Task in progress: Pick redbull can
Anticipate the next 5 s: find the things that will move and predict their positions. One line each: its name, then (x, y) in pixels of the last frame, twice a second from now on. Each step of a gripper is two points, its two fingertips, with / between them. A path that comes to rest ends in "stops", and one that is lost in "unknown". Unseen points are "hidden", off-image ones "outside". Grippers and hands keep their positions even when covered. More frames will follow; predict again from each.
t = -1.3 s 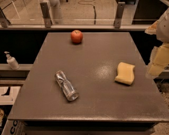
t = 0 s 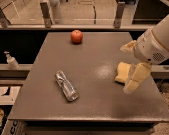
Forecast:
robot gripper: (121, 49)/(125, 92) (112, 53)/(117, 95) (102, 57)/(108, 98) (95, 59)/(101, 100) (91, 58)/(95, 99) (87, 57)/(89, 98) (80, 59)/(80, 100) (75, 62)/(73, 102) (74, 62)/(72, 103) (74, 65)/(70, 106) (74, 67)/(68, 109)

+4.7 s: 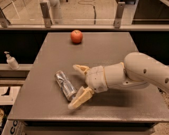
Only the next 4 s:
dented silver Red Bull can: (67, 86) (67, 86) (63, 85) (60, 83) (59, 83) (63, 77) (68, 71) (72, 65) (74, 60)
robot gripper: (73, 66)/(69, 108) (72, 69)/(65, 107) (68, 75)/(62, 99) (65, 79)/(61, 93) (66, 78)/(62, 90) (70, 73)/(65, 85) (76, 67)/(71, 78) (80, 61)/(75, 73) (82, 57)/(78, 68)

